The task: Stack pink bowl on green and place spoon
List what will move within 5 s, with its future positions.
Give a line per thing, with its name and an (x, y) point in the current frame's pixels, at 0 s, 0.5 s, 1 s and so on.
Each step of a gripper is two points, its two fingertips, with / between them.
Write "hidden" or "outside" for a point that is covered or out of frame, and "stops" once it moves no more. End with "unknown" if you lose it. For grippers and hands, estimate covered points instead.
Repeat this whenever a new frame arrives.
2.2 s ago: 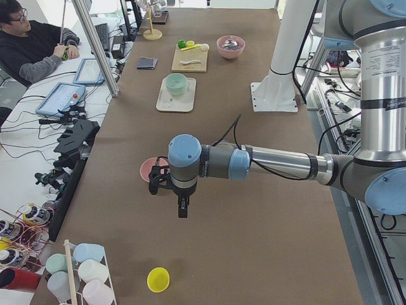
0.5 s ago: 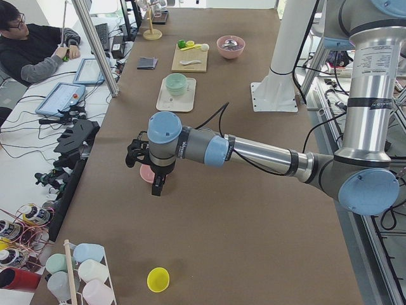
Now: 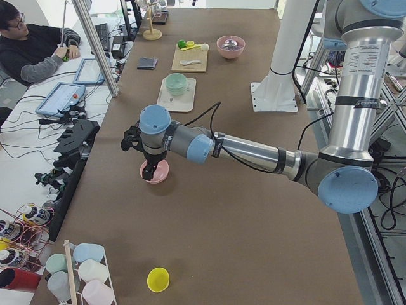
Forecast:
small pink bowl: (154, 170) (154, 170) (154, 170) (154, 170) (154, 170) (154, 170) (154, 154) (153, 126) (152, 98) (159, 88) (168, 80)
robot's left gripper: (150, 177)/(160, 157) (140, 178)/(150, 160) (143, 185)/(151, 169) (144, 188)/(151, 173) (147, 186)/(151, 177) (149, 185)/(152, 178) (151, 179)/(151, 179) (149, 155)/(149, 154) (151, 110)/(151, 109) (166, 82)/(166, 82) (175, 79)/(175, 79)
robot's right gripper: (192, 4)/outside (189, 12)/(185, 7) (188, 20)/(184, 15) stops

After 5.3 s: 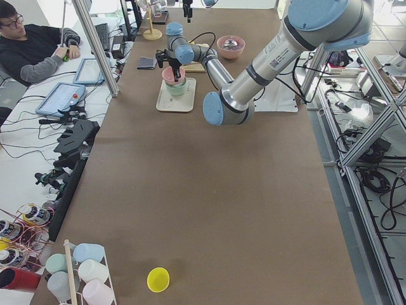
robot's left gripper: (176, 81)/(176, 81) (178, 84)/(178, 83) (178, 85)/(178, 84) (179, 86)/(179, 86) (179, 87)/(179, 86) (179, 87)/(178, 82) (176, 94)/(175, 82) (163, 123)/(168, 110) (156, 186)/(168, 168) (159, 204)/(172, 184) (159, 204)/(172, 184)
robot's right gripper: (188, 21)/(184, 16) (188, 21)/(184, 16) (188, 21)/(184, 16) (188, 21)/(184, 16) (188, 21)/(184, 16) (188, 21)/(184, 16) (186, 23)/(183, 18) (186, 33)/(184, 27) (189, 47)/(187, 40) (194, 58)/(193, 51) (193, 63)/(192, 56)

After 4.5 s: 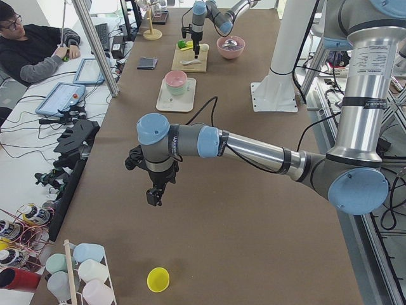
white spoon: (190, 62) (190, 62) (189, 62) (184, 58) (178, 55) (173, 52) (168, 58) (173, 66) (177, 74) (181, 81) (181, 81)
robot's left gripper: (159, 203)/(172, 183) (159, 204)/(172, 184) (159, 204)/(172, 184) (159, 204)/(172, 184) (160, 199)/(172, 179) (161, 198)/(172, 177) (160, 197)/(172, 177) (160, 197)/(172, 176) (160, 197)/(172, 176) (162, 197)/(171, 175) (170, 209)/(177, 186)
robot's right gripper: (194, 58)/(193, 50) (194, 62)/(192, 56) (193, 63)/(192, 60) (192, 62)/(192, 61) (185, 56)/(184, 55) (176, 52)/(176, 50) (172, 59)/(172, 58) (179, 72)/(179, 71) (180, 75)/(180, 73) (178, 75)/(179, 67) (168, 56)/(168, 48)

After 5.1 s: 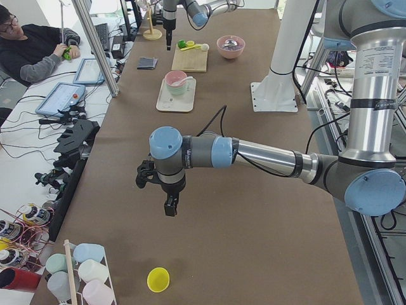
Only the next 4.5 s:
robot's right gripper: (167, 48)/(167, 41) (172, 24)/(171, 17) (188, 8)/(188, 2) (196, 6)/(196, 1) (197, 7)/(197, 1) stops

